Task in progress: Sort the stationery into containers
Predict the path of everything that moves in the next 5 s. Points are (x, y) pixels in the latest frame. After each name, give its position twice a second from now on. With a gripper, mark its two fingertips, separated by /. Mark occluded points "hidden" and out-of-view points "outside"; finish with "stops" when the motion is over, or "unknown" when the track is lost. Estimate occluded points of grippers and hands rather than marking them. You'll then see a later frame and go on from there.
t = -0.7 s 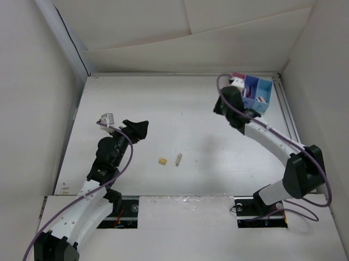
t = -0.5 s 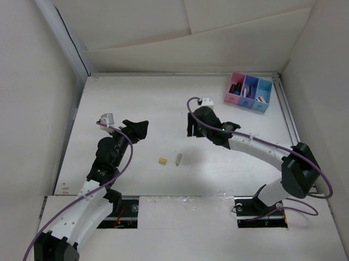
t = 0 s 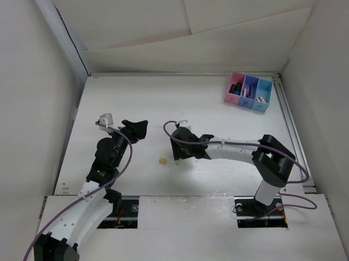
white eraser: (179, 159) (191, 143) (198, 132) hidden hidden hidden (264, 99) (264, 99) (264, 99) hidden hidden
robot's left gripper: (133, 124)/(145, 120) (133, 124)/(145, 120) (133, 124)/(146, 121) (133, 124)/(146, 121) (133, 124)/(146, 121) (129, 124)/(142, 120) (124, 124)/(137, 119) (124, 124)/(136, 119) (122, 124)/(135, 119) (138, 126)/(153, 123) (137, 124)/(152, 121)
robot's right gripper: (175, 155)/(185, 152) (179, 156)/(180, 155) (228, 99)/(229, 99) (270, 87)/(271, 88) (265, 88)/(273, 93) (194, 106)/(194, 106) (163, 160)/(171, 153) (163, 163)/(165, 161) (170, 153)/(172, 151) (233, 98)/(236, 99) (264, 91)/(266, 93)

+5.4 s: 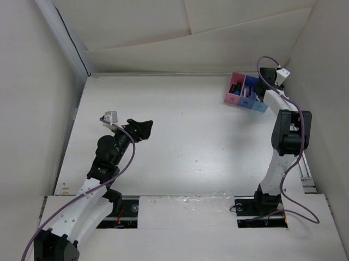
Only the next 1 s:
robot's right gripper: (260, 90)/(269, 97) (243, 82)/(249, 85) (206, 133)/(214, 134)

